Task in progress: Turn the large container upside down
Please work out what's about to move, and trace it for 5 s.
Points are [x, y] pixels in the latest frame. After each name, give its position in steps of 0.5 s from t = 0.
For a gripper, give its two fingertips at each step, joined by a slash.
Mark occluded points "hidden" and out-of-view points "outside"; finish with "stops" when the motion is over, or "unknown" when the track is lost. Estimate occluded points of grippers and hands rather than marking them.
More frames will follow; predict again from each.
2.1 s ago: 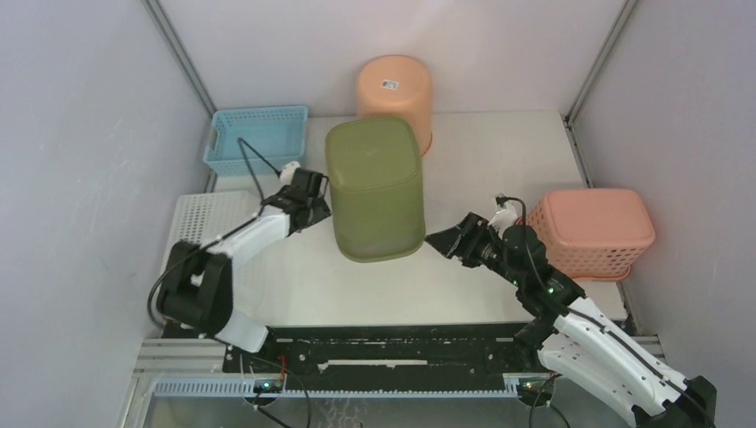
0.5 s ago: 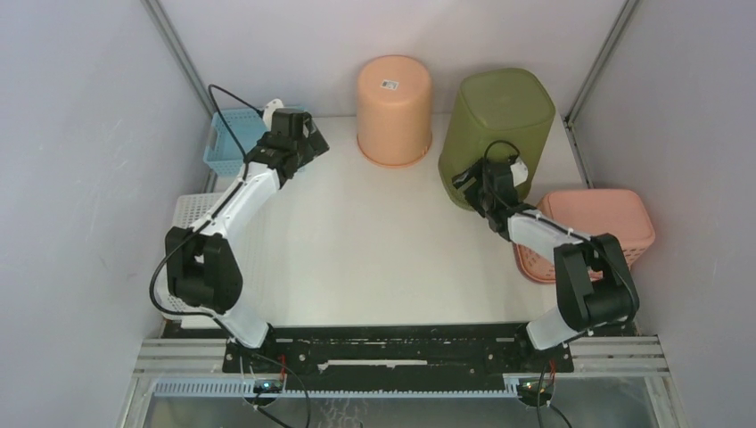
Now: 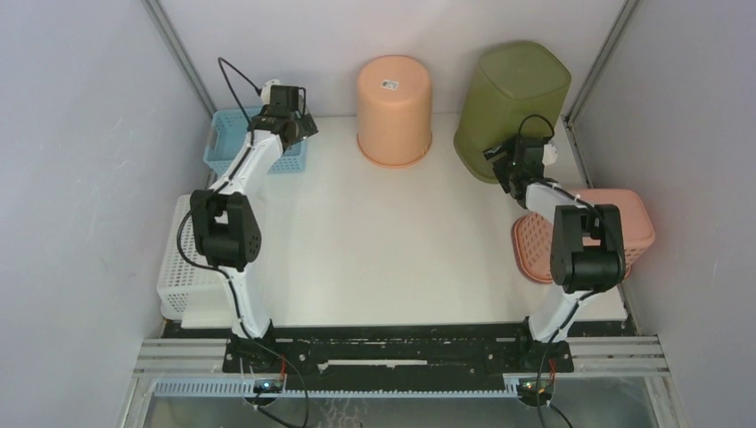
light blue perforated basket: [256, 140] [256, 140] [256, 140] [261, 159] [276, 156] [307, 126] [368, 131] [414, 153] [431, 184] [431, 199] [433, 209]
white perforated basket: [208, 253] [208, 253] [208, 253] [205, 264] stops
robot's left gripper: [278, 143]/[306, 130] [292, 142]/[319, 133] [300, 152]/[319, 145] [314, 168]/[315, 168] [318, 142]/[319, 141] [326, 127]/[327, 126] [370, 141]/[371, 140] [407, 155]/[406, 154] [410, 189]/[409, 188] [409, 192]/[409, 191] [408, 214]/[403, 206]
robot's right gripper: [483, 152]/[496, 174] [458, 176]/[475, 191] [459, 192]/[476, 204] [462, 195]/[480, 205] [471, 206]/[489, 214] [479, 208]/[498, 216] [489, 210]/[509, 216] [500, 211]/[524, 216] [500, 213]/[524, 218] [493, 216]/[516, 222] [490, 217]/[513, 223]

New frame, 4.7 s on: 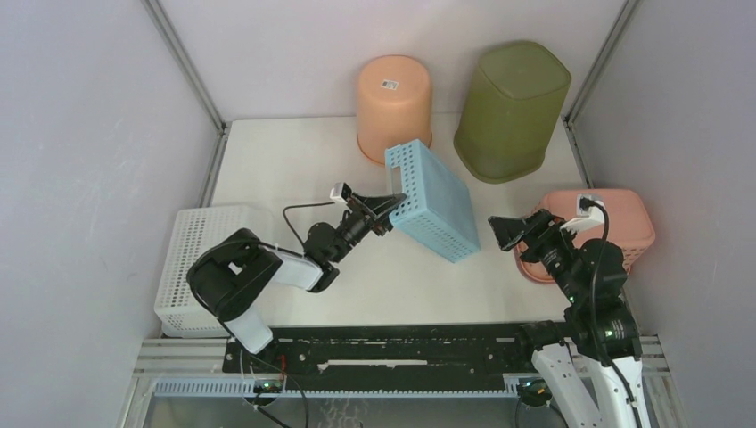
light blue perforated basket: [431, 201] [435, 216] [438, 219] [434, 207] [443, 212] [448, 214] [445, 207] stops
white perforated basket: [204, 270] [204, 270] [204, 270] [204, 270] [204, 270] [204, 270] [204, 270] [204, 270] [209, 256] [252, 218] [281, 194]
robot's left gripper: [408, 198]/[406, 194] [403, 223]/[399, 215] [403, 224]/[402, 216] [387, 215]/[398, 205] [352, 262]/[371, 253] [318, 233]/[347, 222] [249, 245]/[277, 222] [222, 260]/[244, 231] [231, 235]/[251, 215] [266, 186]/[287, 170] [301, 156]/[327, 143]
robot's right gripper: [491, 217]/[514, 223] [489, 218]/[512, 224] [484, 218]/[506, 224] [479, 219]/[500, 226] [471, 219]/[491, 227] [432, 234]/[457, 236] [408, 234]/[433, 234] [385, 228]/[411, 223] [389, 230]/[414, 225] [398, 226]/[423, 222] [411, 222]/[438, 220]

